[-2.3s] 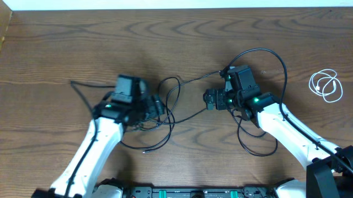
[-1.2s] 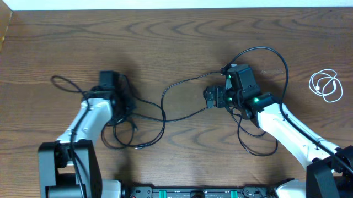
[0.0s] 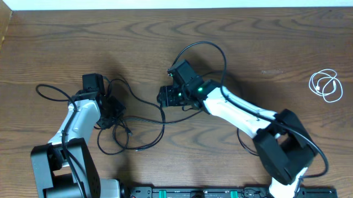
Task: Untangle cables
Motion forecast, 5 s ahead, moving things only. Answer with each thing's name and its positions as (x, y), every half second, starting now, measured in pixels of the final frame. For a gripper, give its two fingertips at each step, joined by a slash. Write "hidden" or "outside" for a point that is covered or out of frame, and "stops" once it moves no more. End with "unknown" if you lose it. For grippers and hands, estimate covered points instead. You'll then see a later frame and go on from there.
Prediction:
short black cable: (208, 112) (208, 112) (208, 112) (212, 108) (213, 91) (236, 113) (243, 124) (244, 121) stops
robot's right gripper: (158, 99)/(173, 98) (149, 105)/(159, 104) (156, 99)/(156, 99) (149, 80)/(149, 80) (163, 60)/(163, 60) (212, 86)/(212, 86) (243, 113)/(243, 113) (263, 129)/(263, 129) (266, 130)/(276, 131) (263, 128)/(281, 134) (261, 122)/(278, 132)

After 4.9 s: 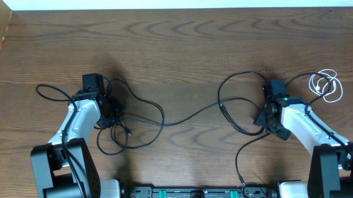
short black cable: (244, 119) (239, 115) (220, 105) (238, 104) (265, 114) (292, 124) (289, 129) (288, 130) (289, 132) (290, 130) (293, 122)
robot's right gripper: (263, 124)/(281, 133) (263, 122)/(265, 123) (232, 97)/(232, 97) (252, 88)/(252, 88) (316, 110)/(316, 110) (334, 121)/(334, 121) (305, 126)/(307, 128) (274, 123)/(292, 137) (253, 147)/(268, 159) (267, 155)/(280, 176) (276, 140)/(279, 155)

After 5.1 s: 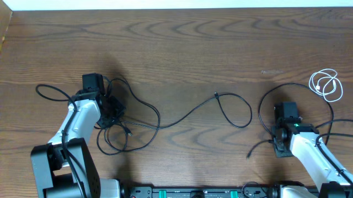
coiled white cable: (325, 85) (327, 76) (328, 74) (329, 67) (330, 57) stops
short black cable: (293, 120) (295, 111) (295, 107) (297, 102) (303, 99) (308, 99) stops
robot's right gripper: (281, 142)/(282, 148) (287, 129)/(287, 132) (290, 120)/(293, 136) (291, 117)/(292, 125) (309, 119)/(309, 119) (322, 112)/(329, 130) (273, 86)/(294, 97) (241, 105)/(253, 111) (235, 118)/(240, 122) (222, 122)/(227, 126) (205, 126)/(211, 130)

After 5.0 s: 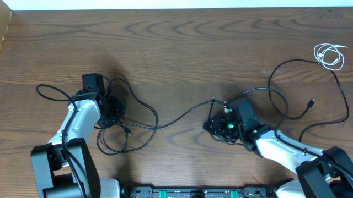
long black cable: (153, 122) (152, 122) (154, 123) (159, 123) (161, 124) (162, 124) (162, 125) stops
robot's left gripper: (118, 116)/(121, 113) (119, 117)/(121, 114) (138, 122)/(140, 120) (164, 117)/(168, 113) (170, 114)/(175, 110) (179, 119)/(183, 114) (188, 123)/(192, 117) (189, 116)/(199, 103) (166, 101)/(177, 90) (143, 128)/(152, 121) (127, 145)/(138, 137)
robot's right gripper: (205, 126)/(211, 130) (192, 125)/(203, 129) (191, 123)/(204, 128) (189, 123)/(203, 128) (183, 127)/(197, 131) (176, 135)/(191, 136) (181, 133)/(190, 134) (186, 133)/(186, 133) stops

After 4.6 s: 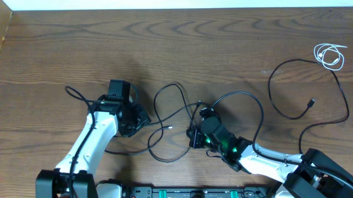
long black cable: (165, 126) (165, 126) (167, 126) (171, 124) (178, 120) (185, 115) (188, 114) (190, 115) (193, 116) (199, 112) (213, 92)
robot's left gripper: (141, 127)/(150, 120) (126, 148)/(137, 140) (128, 163)/(134, 153) (143, 154)/(143, 153) (153, 146)/(153, 145) (167, 134)/(168, 133) (176, 134)/(176, 133) (182, 140)/(182, 139) (175, 143)/(186, 135) (160, 131)/(171, 121) (136, 136)/(152, 125)
robot's right gripper: (188, 132)/(188, 132) (188, 132)/(188, 132) (188, 132)/(188, 132) (184, 131)/(187, 131) (182, 132)/(188, 132) (181, 133)/(188, 133) (180, 133)/(189, 133) (183, 133)/(187, 133) (186, 132)/(186, 132) (194, 131)/(194, 131) (195, 107)/(195, 107)

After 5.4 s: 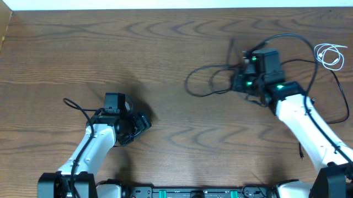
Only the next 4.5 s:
long black cable: (225, 76) (245, 78) (256, 83) stops
robot's right gripper: (233, 79)/(233, 79) (261, 74)/(283, 84) (260, 79)/(285, 90) (260, 79)/(285, 90) (260, 79)/(285, 90) (260, 79)/(285, 90) (261, 79)/(286, 90) (274, 67)/(302, 78) (291, 68)/(323, 80) (285, 86)/(316, 98)

